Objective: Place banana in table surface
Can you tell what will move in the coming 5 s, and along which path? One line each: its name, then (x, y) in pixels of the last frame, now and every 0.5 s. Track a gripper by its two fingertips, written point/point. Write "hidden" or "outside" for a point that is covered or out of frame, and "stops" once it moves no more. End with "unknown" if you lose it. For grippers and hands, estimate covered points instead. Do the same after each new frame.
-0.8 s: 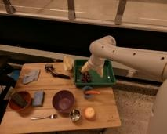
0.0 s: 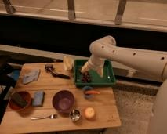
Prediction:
robot's right gripper: (85, 70)/(103, 75) (85, 70)/(103, 75) (85, 70)/(103, 75) (78, 68)/(96, 69) (66, 64)/(84, 64) (65, 63)/(84, 62) (55, 57)/(72, 56) (50, 54)/(66, 53) (54, 58)/(70, 57) (60, 64)/(75, 64) (64, 65)/(71, 65)

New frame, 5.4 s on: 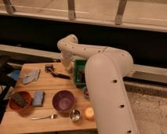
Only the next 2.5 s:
pale yellow banana: (67, 64) (67, 63) (59, 71) (51, 77) (47, 80) (47, 82)
robot's right gripper: (66, 64)/(70, 64) (67, 64)/(71, 64) (61, 71)/(65, 71) (48, 79)/(53, 79) (43, 80)/(53, 79) (41, 85)/(56, 84)

